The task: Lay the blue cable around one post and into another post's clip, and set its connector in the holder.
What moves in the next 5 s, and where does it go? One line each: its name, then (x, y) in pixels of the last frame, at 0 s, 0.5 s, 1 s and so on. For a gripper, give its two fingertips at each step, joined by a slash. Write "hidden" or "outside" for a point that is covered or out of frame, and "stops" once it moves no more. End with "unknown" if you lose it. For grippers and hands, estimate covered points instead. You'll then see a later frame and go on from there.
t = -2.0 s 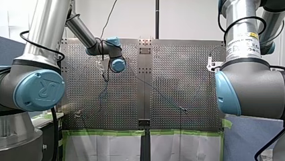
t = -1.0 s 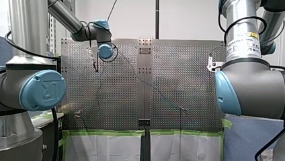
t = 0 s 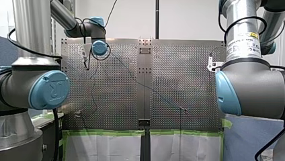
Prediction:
left gripper: (104, 53)/(106, 53) (101, 51)/(102, 51) (97, 49)/(98, 49) (93, 48)/(95, 48) (89, 47)/(90, 47) (85, 47)/(87, 47) (84, 46)/(85, 46) (80, 46)/(82, 46) (79, 49)/(81, 49) (79, 50)/(81, 50) (79, 52)/(81, 52)

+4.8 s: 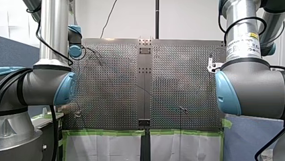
left gripper: (79, 52)/(81, 52) (79, 52)/(81, 52) (82, 53)/(84, 53) (84, 54)/(86, 54) (86, 55)/(88, 55) (88, 54)/(89, 55) (89, 54)/(90, 55) (90, 55)/(92, 56) (91, 56)/(92, 58) (90, 60)/(91, 62) (90, 65)/(91, 66)

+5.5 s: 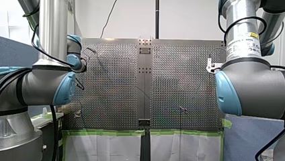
left gripper: (89, 70)/(90, 71) (90, 74)/(91, 75) (88, 74)/(90, 75) (85, 69)/(89, 71) (82, 65)/(87, 66) (85, 67)/(89, 68) (91, 73)/(96, 74) (100, 81)/(104, 82) (108, 89)/(112, 89) (114, 93)/(117, 95) (114, 93)/(117, 95)

